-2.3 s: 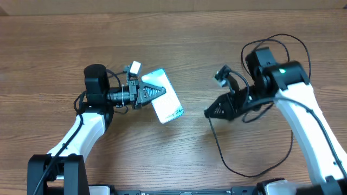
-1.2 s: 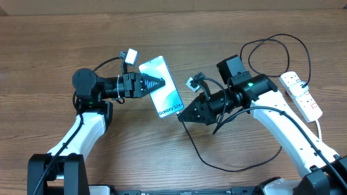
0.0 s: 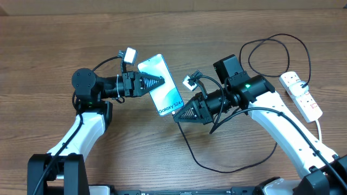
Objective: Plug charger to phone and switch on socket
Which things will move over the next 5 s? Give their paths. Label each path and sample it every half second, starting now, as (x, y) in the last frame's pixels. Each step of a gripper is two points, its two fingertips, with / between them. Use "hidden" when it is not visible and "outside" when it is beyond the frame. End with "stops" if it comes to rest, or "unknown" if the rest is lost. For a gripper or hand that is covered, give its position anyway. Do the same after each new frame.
blue-screen smartphone: (160, 85) (160, 85) (159, 82) (164, 83) (166, 84) (150, 84) (144, 84) (144, 84) (144, 84) (144, 84) (147, 85)
black charger cable plug: (175, 116) (175, 116) (174, 113) (177, 116) (179, 116) (204, 106) (216, 106) (216, 108) (214, 108) (209, 109) (195, 115)
robot's left gripper: (164, 82)/(164, 82) (164, 82)/(164, 82) (163, 80)/(163, 80) (168, 82)/(168, 82) (172, 83)/(172, 83) (155, 84)/(155, 84) (148, 82)/(148, 82) stops
robot's right gripper: (176, 119)/(176, 119) (176, 118)/(176, 118) (174, 114)/(174, 114) (177, 117)/(177, 117) (179, 118)/(179, 118) (206, 104)/(206, 104) (209, 106)/(220, 105) (203, 108)/(227, 108) (205, 109)/(217, 110) (210, 109)/(210, 109) (200, 108)/(200, 108)

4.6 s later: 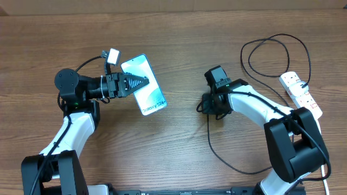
blue-screen smartphone: (144, 84) (147, 86) (150, 86) (150, 86) stops
black charger cable plug: (208, 108) (192, 116) (177, 122) (171, 121) (169, 118) stops
robot's left gripper: (148, 82)/(148, 82) (148, 82)/(148, 82) (154, 83)/(154, 83) (154, 82)/(154, 82) stops
robot's right gripper: (209, 109)/(209, 109) (199, 113)/(199, 113) (181, 127)/(181, 127) (175, 127)/(175, 127) (171, 126)/(171, 126) (171, 125)/(171, 125) (168, 126)/(168, 126) (169, 120)/(169, 120) (170, 123)/(170, 123) stops

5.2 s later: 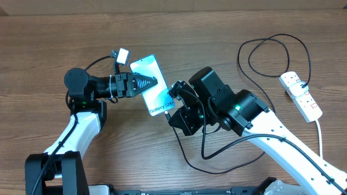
blue-screen smartphone: (152, 85) (152, 84) (152, 84) (151, 84) (151, 84) (151, 83) (150, 79) stops
black charger cable plug: (168, 116) (168, 118) (166, 116) (165, 115) (164, 115) (165, 114) (166, 108) stops
robot's left gripper: (156, 82)/(156, 82) (156, 82)/(156, 82) (156, 82)/(156, 82) (156, 81)/(156, 81) (154, 80)/(154, 80) (155, 81)/(155, 81) (154, 75)/(154, 75) (154, 75)/(154, 75) (154, 75)/(154, 75) (154, 76)/(154, 76) (157, 78)/(157, 78)
robot's right gripper: (172, 123)/(172, 123) (172, 124)/(172, 124) (170, 123)/(170, 123) (168, 120)/(168, 120) (167, 118)/(169, 117) (167, 123)/(174, 117) (168, 119)/(177, 112) (168, 117)/(175, 110) (167, 119)/(172, 114) (170, 115)/(170, 115) (170, 116)/(170, 116)

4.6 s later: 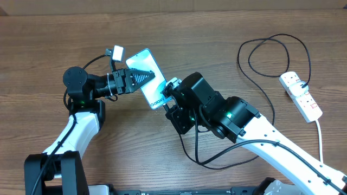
blue-screen smartphone: (150, 79) (152, 80) (154, 80) (156, 80) (160, 82) (163, 84) (180, 87) (174, 95) (168, 106) (166, 112) (165, 114)
black charger cable plug: (166, 108) (168, 109) (170, 109) (172, 110) (174, 113) (176, 116) (195, 111) (181, 121) (167, 133) (166, 138) (165, 139)
robot's left gripper: (154, 76)/(154, 76) (158, 78)/(158, 78) (160, 78)/(160, 78) (162, 78)/(162, 78) (166, 79)/(166, 79) (170, 84)/(170, 84) (189, 90)/(189, 90) (184, 97)/(184, 97) (169, 105)/(169, 105) (168, 112)/(168, 112) (164, 113)/(166, 113)
robot's right gripper: (169, 115)/(169, 115) (170, 116)/(170, 116) (172, 115)/(172, 115) (173, 114)/(173, 114) (174, 115)/(174, 115) (169, 120)/(179, 112) (182, 113)/(211, 98) (206, 110)/(239, 101) (201, 107)/(235, 101) (190, 110)/(222, 104) (185, 110)/(216, 104)

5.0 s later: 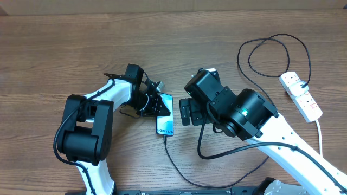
robot's left gripper: (164, 113)/(166, 113) (162, 112)/(167, 111) (161, 111)/(167, 110) (157, 113)/(164, 111) (154, 112)/(162, 111) (151, 112)/(160, 110) (132, 109)/(155, 106) (115, 81)/(145, 79) (69, 118)/(109, 114) (62, 133)/(103, 128) (61, 134)/(101, 128)
robot's right gripper: (185, 110)/(216, 104) (179, 111)/(209, 105) (179, 111)/(209, 106) (178, 111)/(209, 106) (178, 111)/(209, 106) (176, 108)/(206, 102) (180, 92)/(210, 100) (235, 82)/(260, 102) (290, 78)/(309, 104) (328, 65)/(340, 93) (345, 96)/(345, 96)

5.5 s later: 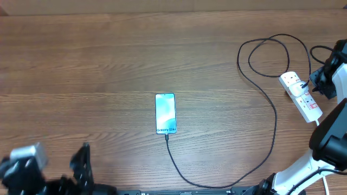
robot's left gripper: (45, 154)/(87, 144) outside/(70, 192) outside stops
robot's right gripper: (322, 89)/(322, 89) (311, 91)/(311, 91) (309, 94)/(309, 94) (308, 94)/(308, 94) (306, 96)/(306, 96) (311, 96)/(311, 96) (310, 93)/(310, 93) (309, 93)/(309, 93) stops

